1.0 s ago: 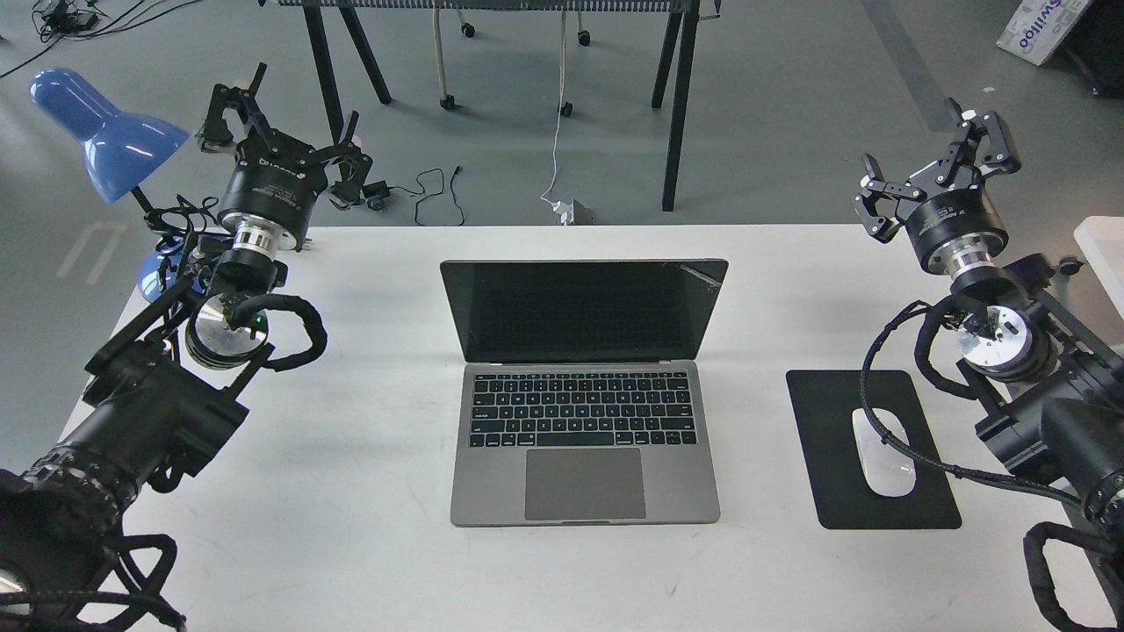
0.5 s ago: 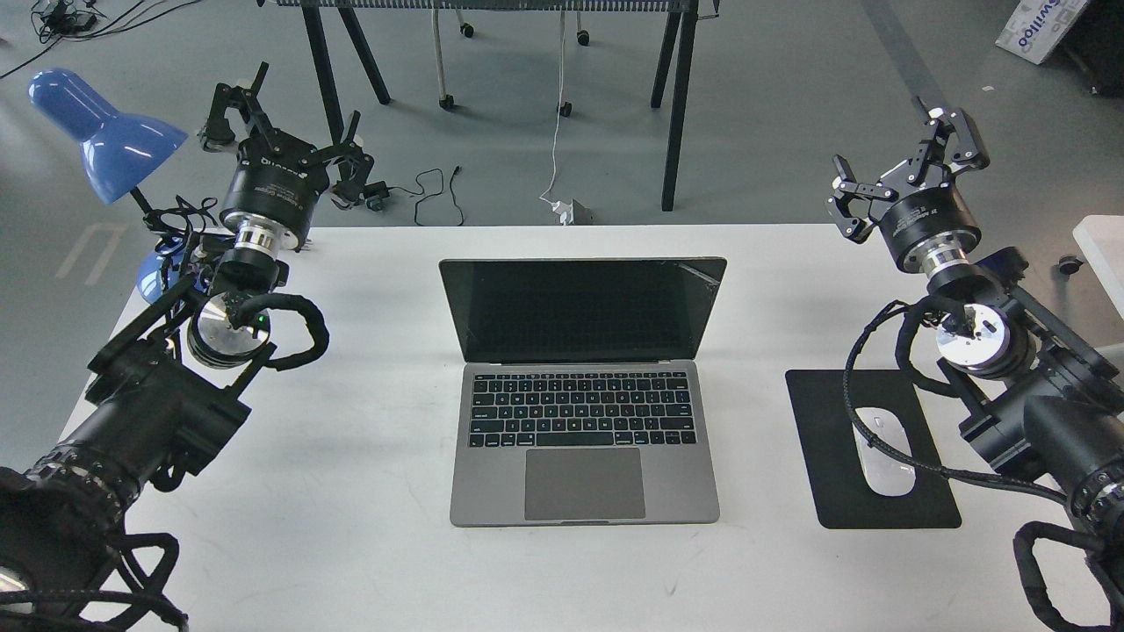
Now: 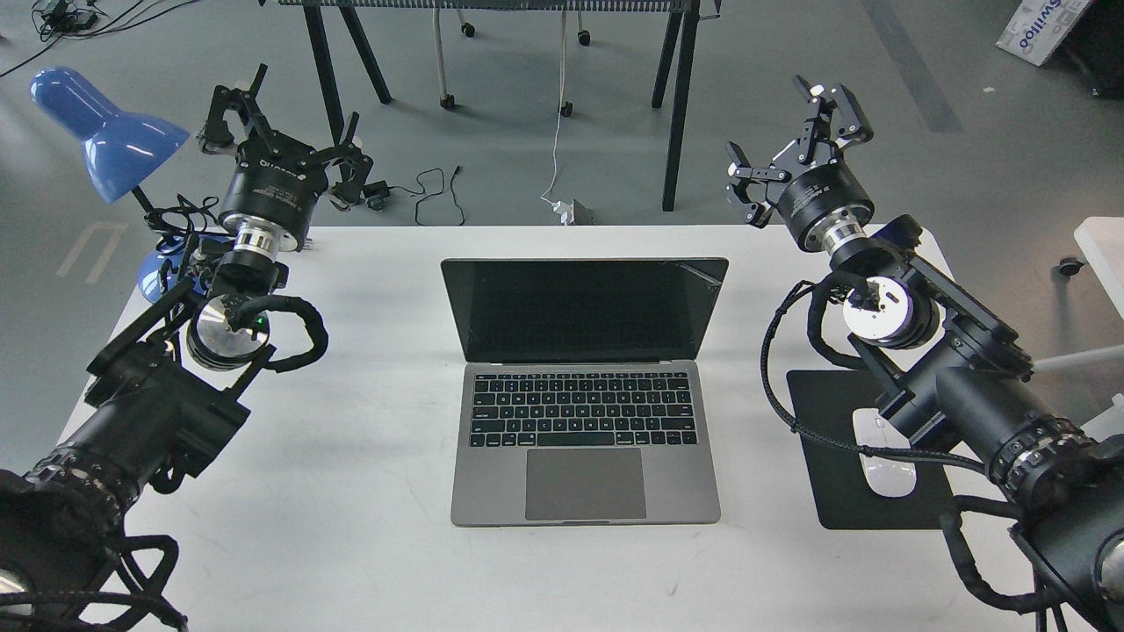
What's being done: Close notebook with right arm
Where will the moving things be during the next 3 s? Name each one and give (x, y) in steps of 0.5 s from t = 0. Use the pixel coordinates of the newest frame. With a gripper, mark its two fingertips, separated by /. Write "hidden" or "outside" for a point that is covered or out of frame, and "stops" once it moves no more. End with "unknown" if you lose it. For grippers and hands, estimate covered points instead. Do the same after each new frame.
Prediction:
grey laptop: (585, 391) (585, 402) (585, 426) (585, 440) stops
robot's right gripper: (799, 81)/(736, 141) (712, 129)/(662, 193) (702, 206)/(660, 273) (671, 317)/(650, 384) (674, 367)/(661, 432) (702, 276)/(671, 341) (860, 81)/(784, 145)

